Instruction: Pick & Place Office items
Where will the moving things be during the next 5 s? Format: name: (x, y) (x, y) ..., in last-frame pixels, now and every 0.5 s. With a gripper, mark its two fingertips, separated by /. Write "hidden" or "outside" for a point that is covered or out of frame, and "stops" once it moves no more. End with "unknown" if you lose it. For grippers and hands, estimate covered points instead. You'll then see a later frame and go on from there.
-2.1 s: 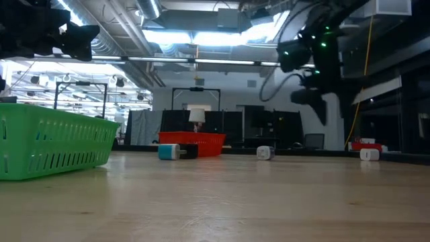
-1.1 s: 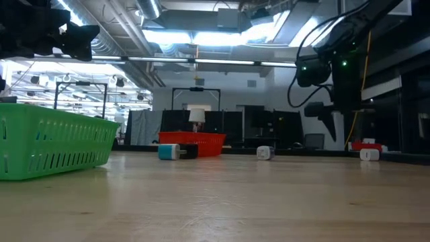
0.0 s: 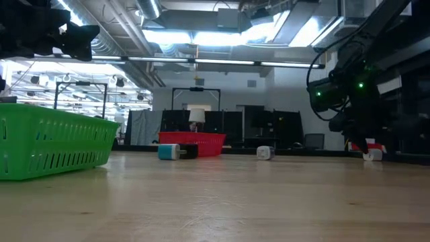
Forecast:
white USB charger: (373, 155) (373, 155) (374, 155) (374, 155) (373, 155) (367, 154) (360, 154) (331, 142) (267, 113) (223, 107) (192, 118)
robot's right gripper: (368, 153)/(394, 158) (349, 152)/(371, 159) (351, 156)/(374, 162) (359, 159)/(385, 162) (360, 152)/(385, 153) (361, 156)/(387, 157) (367, 156)/(380, 157) (320, 149)/(329, 153) (262, 109)/(268, 116) (195, 103)/(201, 109) (187, 114)/(195, 118)

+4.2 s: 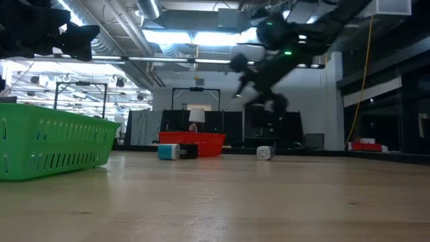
white USB charger: (241, 101) (211, 112) (192, 118) hidden hidden hidden hidden hidden hidden hidden hidden
robot's right gripper: (237, 98)/(244, 105) (191, 116)/(199, 121) (183, 112)/(197, 119) (176, 110)/(193, 119) (225, 131)/(245, 132) (232, 127)/(252, 132) (247, 131)/(268, 134) (243, 132)/(267, 136) (252, 151)/(276, 155) (258, 157)/(276, 160) (256, 158)/(276, 159)

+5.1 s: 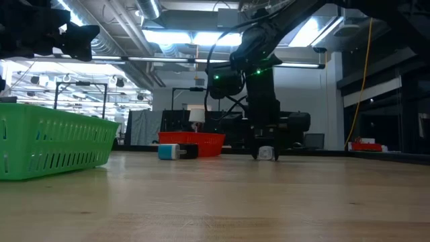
white cube charger: (266, 153) (266, 153) (261, 148) (237, 128) (212, 107) (198, 112) hidden hidden hidden hidden hidden
robot's right gripper: (256, 157)/(276, 159) (258, 157)/(277, 158) (259, 158)/(274, 159) (251, 155)/(262, 156) (210, 108)/(219, 111) (195, 116)/(205, 121) (184, 109)/(199, 118) (127, 67)/(143, 80) (150, 105)/(166, 111) (170, 121)/(181, 121) (174, 124)/(180, 123)

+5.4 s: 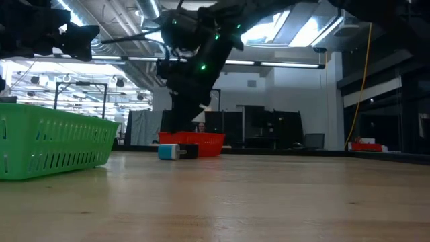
teal and white charger: (169, 152) (168, 152) (165, 152) (162, 152) (160, 152) (160, 152) (145, 131) (143, 102) (176, 115) (180, 131) hidden
robot's right gripper: (171, 130)/(176, 129) (169, 136)/(175, 135) (168, 147)/(174, 146) (158, 143)/(167, 144) (161, 156)/(171, 156) (155, 152)/(166, 153) (146, 148)/(154, 150) (138, 93)/(146, 95) (174, 109)/(181, 109) (170, 111)/(190, 115) (179, 118)/(200, 120)

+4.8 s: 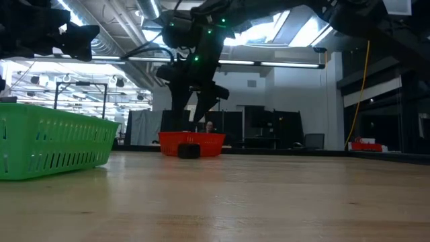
black charger: (189, 151) (189, 151) (189, 151) (186, 151) (177, 150) (168, 144) (174, 137) (181, 129) hidden hidden hidden
robot's right gripper: (175, 117)/(195, 120) (179, 123)/(202, 125) (179, 151)/(204, 149) (174, 150)/(195, 151) (174, 150)/(194, 151) (137, 138)/(160, 147) (143, 107)/(163, 114) (178, 111)/(195, 113) (175, 109)/(196, 109) (115, 45)/(132, 57) outside/(153, 12)

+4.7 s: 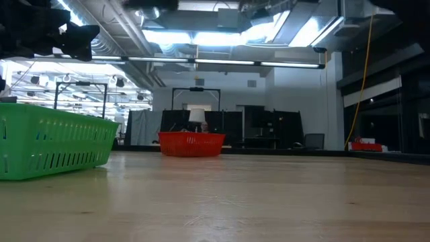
robot's right gripper: outside/(126, 10) outside/(204, 11) (338, 1)/(317, 22) (363, 23)/(333, 36) (385, 24)/(349, 38) (428, 22)/(366, 39) (402, 30)/(354, 51) (403, 14)/(355, 44) (403, 19)/(356, 48) stops

